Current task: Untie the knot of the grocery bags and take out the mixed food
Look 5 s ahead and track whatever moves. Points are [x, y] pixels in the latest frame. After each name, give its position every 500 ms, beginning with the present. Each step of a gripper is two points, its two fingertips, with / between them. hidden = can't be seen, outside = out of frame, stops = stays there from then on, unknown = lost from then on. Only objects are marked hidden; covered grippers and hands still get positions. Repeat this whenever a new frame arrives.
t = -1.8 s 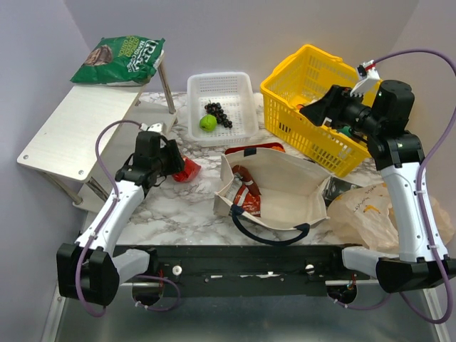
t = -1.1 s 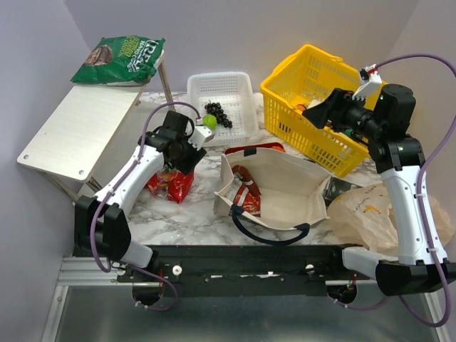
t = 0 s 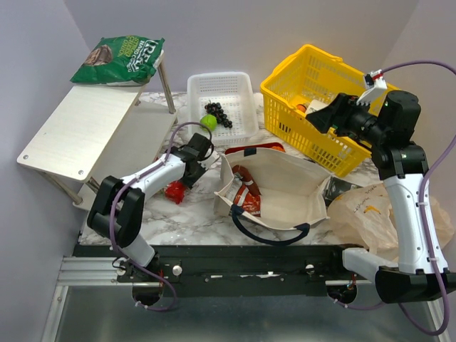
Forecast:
small red candy bag: [171, 188] [199, 152] [163, 136] [152, 144] [152, 137] [156, 130] [156, 130] [160, 128] [147, 127] [138, 127] [135, 129]
robot's left gripper: [185, 183]/[185, 183] [190, 142]/[190, 142] [158, 111]/[158, 111] [149, 157]/[149, 157] [153, 143]/[153, 143] [155, 139]/[155, 139] [150, 141]/[157, 152] [152, 143]/[152, 143] [134, 139]/[134, 139] [128, 140]/[128, 140] [128, 142]/[134, 151]
robot's right gripper: [308, 115]/[326, 116] [310, 116]/[328, 116] [310, 117]/[328, 118] [311, 122]/[329, 123] [315, 123]/[333, 124] [318, 125]/[336, 128] [317, 126]/[335, 129] [317, 128]/[335, 131] [318, 130]/[335, 133] [317, 130]/[335, 134] [313, 130]/[331, 132]

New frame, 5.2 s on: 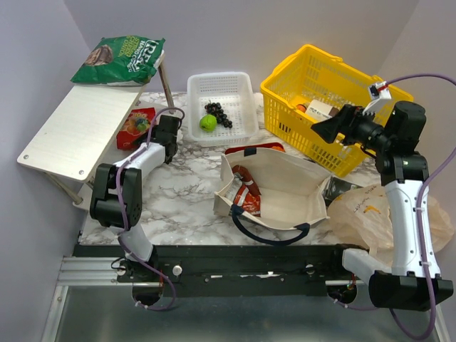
red Doritos chip bag: [244, 193] [244, 193] [244, 193] [245, 192] [253, 188] [261, 183] [272, 156] [288, 96] [282, 113] [278, 118] [274, 120]
robot's left gripper: [132, 143]/[140, 153] [146, 142]/[156, 152] [207, 123]/[221, 134] [226, 105]/[247, 120] [204, 118]/[224, 138] [196, 116]/[217, 136] [216, 106]/[234, 128] [242, 114]/[255, 140] [247, 102]/[258, 127] [262, 116]/[267, 140] [256, 134]/[256, 134]
robot's right gripper: [313, 125]/[331, 124] [312, 123]/[329, 121] [307, 143]/[327, 132] [284, 172]/[293, 143] [251, 192]/[263, 176] [247, 177]/[248, 175] [282, 156]/[282, 156] [300, 81]/[300, 81] [298, 98]/[298, 98] [289, 99]/[289, 99] [292, 101]/[292, 101]

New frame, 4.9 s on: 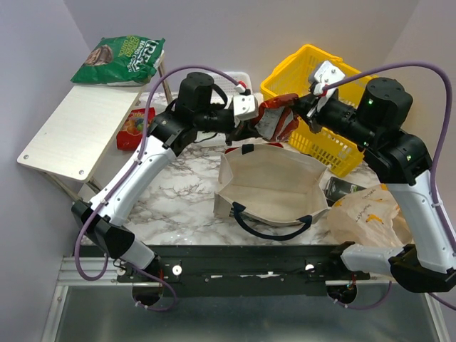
red Doritos chip bag: [276, 118] [266, 127] [225, 79] [131, 93] [82, 108] [86, 102] [75, 98] [75, 102] [76, 104] [79, 107] [86, 112]
robot's left gripper: [262, 131]/[262, 131] [234, 135]/[234, 135] [186, 89]/[186, 89] [75, 92]/[75, 92] [53, 111]/[53, 111] [50, 116]/[54, 123] [33, 100]/[40, 114] [52, 111]/[60, 135] [71, 101]/[84, 128] [90, 112]/[92, 117] [104, 127]/[104, 127]
robot's right gripper: [290, 100]/[290, 100] [290, 108]/[291, 108] [294, 128]/[308, 101] [282, 125]/[296, 101] [281, 127]/[295, 103] [281, 129]/[295, 104] [279, 129]/[293, 105] [280, 135]/[294, 111] [278, 136]/[291, 112] [279, 138]/[292, 114] [278, 140]/[291, 116]

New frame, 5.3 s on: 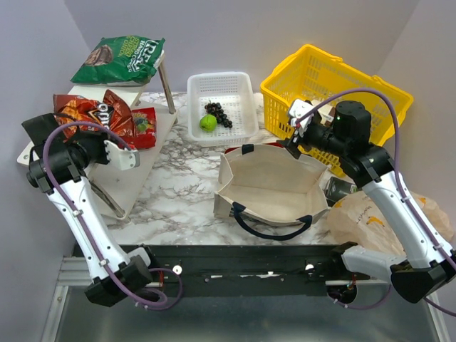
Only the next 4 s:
red Doritos chip bag: [95, 118] [87, 117] [88, 115] [88, 115] [87, 116] stops
canvas tote bag: [271, 187] [271, 187] [271, 187] [271, 190] [270, 209] [269, 198] [267, 187] stops
robot's left gripper: [106, 131]/[106, 131] [100, 132]/[100, 132] [85, 106]/[95, 137] [97, 94]/[121, 127] [98, 62]/[131, 87] [159, 47]/[186, 76] [174, 58]/[199, 84] [199, 75]/[218, 101] [201, 102]/[218, 125]
robot's right gripper: [277, 140]/[289, 117] [276, 144]/[288, 121] [276, 149]/[288, 123] [279, 156]/[279, 156] [272, 175]/[272, 175] [275, 142]/[277, 139] [285, 130]/[309, 112] [299, 139]/[326, 127] [302, 142]/[329, 127]

